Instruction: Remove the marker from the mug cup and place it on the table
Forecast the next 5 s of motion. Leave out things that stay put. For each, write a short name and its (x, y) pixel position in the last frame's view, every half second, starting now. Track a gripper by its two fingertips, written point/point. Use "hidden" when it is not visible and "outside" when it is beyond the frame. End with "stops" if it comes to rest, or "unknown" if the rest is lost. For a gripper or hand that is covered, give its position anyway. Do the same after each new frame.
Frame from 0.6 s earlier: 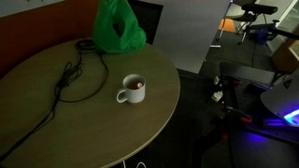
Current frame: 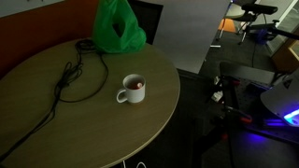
gripper: outside (210, 4)/(207, 11) (181, 34)/(173, 43) (161, 50)/(151, 61) (152, 58)/(141, 70) (152, 60)/(141, 71) (142, 73)/(137, 78) (134, 82)/(128, 88) (136, 82)/(130, 87) (139, 83)/(132, 89) (141, 87)/(138, 89)

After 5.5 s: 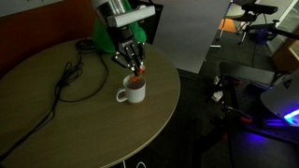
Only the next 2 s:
orange marker: (137, 75) (142, 60) (143, 67) (152, 72) (157, 79)
gripper: (141, 73)/(138, 76) (145, 59)/(142, 61) (146, 67)/(143, 69) (156, 72)/(153, 74) (160, 70)/(153, 76)

